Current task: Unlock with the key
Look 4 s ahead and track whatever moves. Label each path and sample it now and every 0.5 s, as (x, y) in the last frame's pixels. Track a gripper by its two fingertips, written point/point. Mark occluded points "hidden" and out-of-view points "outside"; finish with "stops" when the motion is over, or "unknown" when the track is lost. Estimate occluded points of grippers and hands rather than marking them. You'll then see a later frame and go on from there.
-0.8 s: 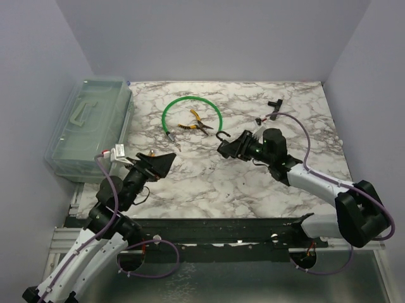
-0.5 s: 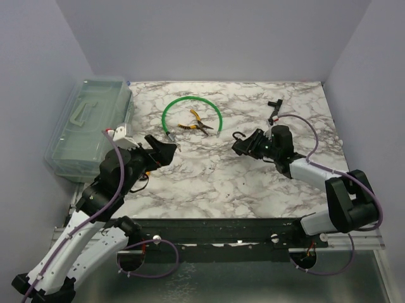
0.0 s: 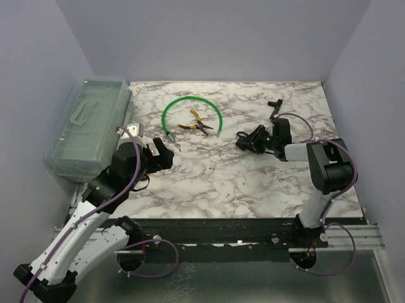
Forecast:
robot's right gripper: (239, 142)/(242, 145) (238, 132)/(243, 141) (242, 130)/(251, 143) (253, 133)/(265, 141) (248, 133)/(258, 139) (245, 133)/(254, 137) (243, 133)/(252, 136) (240, 128)/(253, 133) (237, 112)/(254, 113)

